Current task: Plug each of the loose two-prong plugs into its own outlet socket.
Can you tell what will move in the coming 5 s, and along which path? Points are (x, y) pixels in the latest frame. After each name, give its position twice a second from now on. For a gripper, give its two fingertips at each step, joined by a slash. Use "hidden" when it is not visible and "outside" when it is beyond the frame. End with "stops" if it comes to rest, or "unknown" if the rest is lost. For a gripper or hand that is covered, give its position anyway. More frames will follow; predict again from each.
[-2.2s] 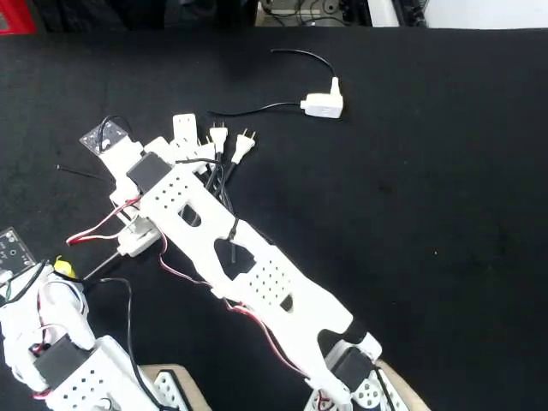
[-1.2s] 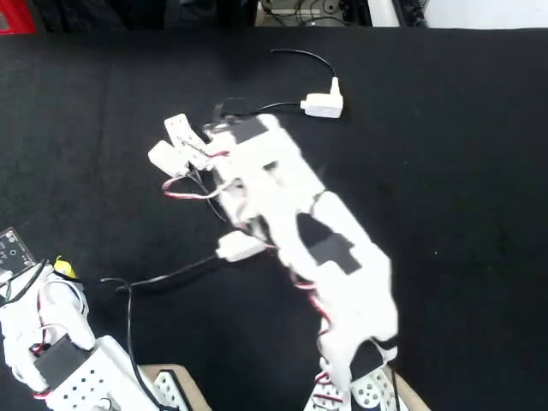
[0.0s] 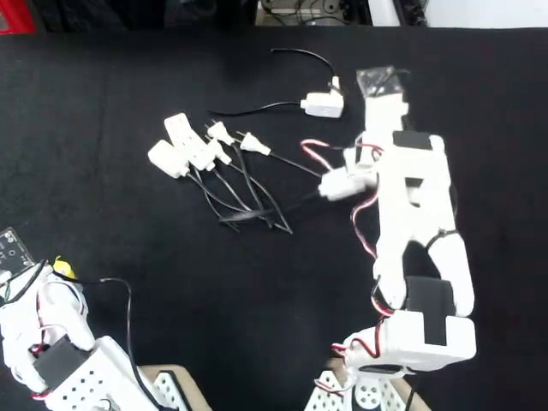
white outlet socket: (342, 182) (346, 148) (349, 131) (350, 137) (350, 137) hidden (350, 137) stops
left gripper: (60, 257)/(56, 263) (60, 257)/(56, 263) (61, 257)/(56, 263) (65, 257)/(60, 263) (72, 257)/(68, 262) (79, 247)/(73, 252) (127, 190)/(119, 195) (160, 166)/(148, 162) (172, 152)/(154, 158) (178, 155)/(157, 165) (185, 172)/(162, 174)
right gripper: (352, 176)/(363, 173) (357, 141)/(368, 141) (359, 124)/(373, 125) (352, 138)/(371, 139) (338, 161)/(360, 160) (324, 189)/(347, 184) (344, 225)/(365, 218) (349, 238)/(369, 229) stops

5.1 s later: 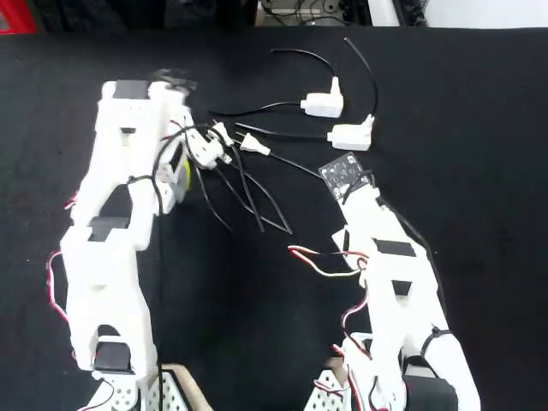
left gripper: (186, 176)/(164, 176) (186, 205)/(167, 193) (193, 198)/(172, 182) (168, 224)/(152, 214) (154, 242)/(142, 238) (148, 255)/(140, 256) (145, 263)/(139, 267) stops
right gripper: (349, 240)/(369, 230) (349, 240)/(369, 230) (349, 240)/(369, 230) (304, 235)/(323, 224) (274, 224)/(292, 212) (254, 208)/(271, 196) (242, 198)/(259, 186) (245, 197)/(262, 184) (247, 202)/(265, 189) stops

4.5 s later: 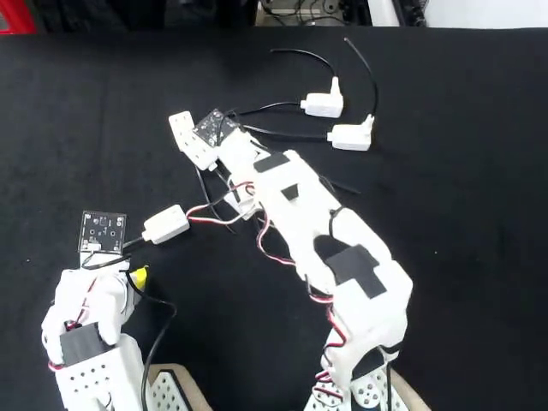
white outlet socket: (200, 150) (200, 159) (200, 163) (200, 163) (200, 163) (198, 166) (211, 164) stops
right gripper: (242, 201)/(259, 188) (245, 202)/(261, 190) (246, 203)/(261, 191) (246, 204)/(260, 192) (246, 205)/(259, 193) (249, 209)/(260, 199) (270, 237)/(277, 227) (258, 233)/(265, 223) (257, 237)/(264, 228) (259, 244)/(266, 234) (251, 272)/(250, 261)

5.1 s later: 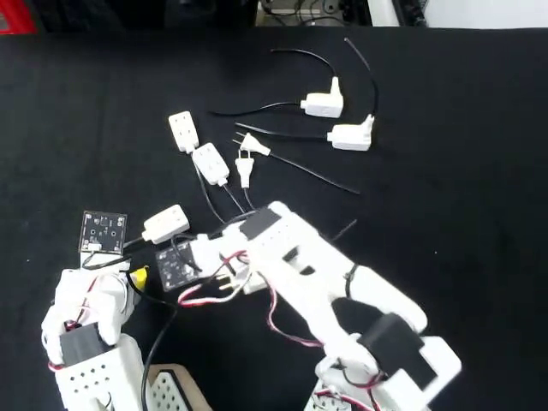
white two-prong plug: (240, 277) (247, 268) (247, 268) (247, 268) hidden (247, 268) hidden hidden (241, 266) (250, 277) (255, 273)
right gripper: (247, 280)/(245, 269) (253, 275)/(251, 260) (256, 245)/(269, 234) (260, 258)/(276, 254) (243, 268)/(263, 272) (246, 262)/(264, 270) (236, 267)/(254, 277) (236, 260)/(253, 271) (237, 261)/(249, 271) (244, 270)/(258, 274) (247, 269)/(262, 267)

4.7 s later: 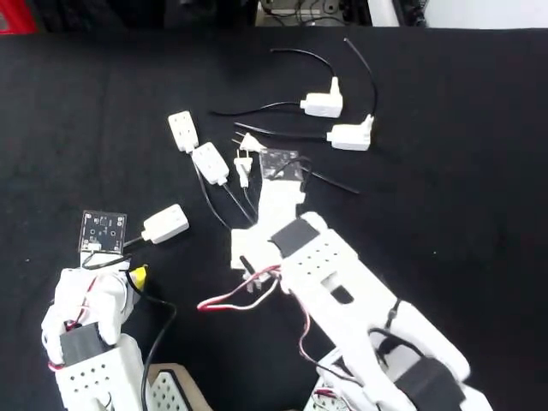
white two-prong plug: (255, 277) (255, 271) (255, 265) (255, 264) (260, 271) (259, 267) (264, 266) (270, 266) (272, 268) (276, 270) (282, 272)
right gripper: (247, 271)/(263, 272) (247, 268)/(262, 264) (246, 266)/(261, 255) (246, 265)/(261, 253) (251, 271)/(265, 258) (250, 269)/(264, 256) (256, 269)/(271, 255) (262, 270)/(276, 256) (263, 271)/(278, 258) (268, 274)/(282, 260) (274, 276)/(288, 263)

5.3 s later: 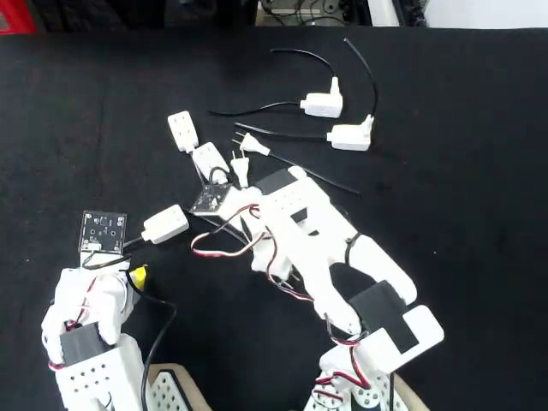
white two-prong plug: (284, 272) (284, 269) (283, 267) (261, 245) (226, 212) (176, 189) (187, 207) (194, 248) (195, 259) (183, 265) hidden
left gripper: (146, 265)/(140, 270) (146, 265)/(140, 270) (146, 265)/(140, 270) (146, 265)/(140, 270) (146, 265)/(140, 270) (146, 265)/(140, 270) (178, 240)/(171, 243) (183, 249)/(175, 251) (176, 231)/(169, 235) (146, 224)/(139, 228) (97, 260)/(91, 265)
right gripper: (277, 276)/(290, 264) (277, 273)/(289, 263) (277, 270)/(288, 262) (255, 249)/(266, 241) (217, 217)/(230, 208) (164, 193)/(182, 184) (173, 209)/(193, 204) (177, 250)/(196, 242) (179, 258)/(189, 248) (169, 269)/(181, 258) (174, 235)/(184, 226)

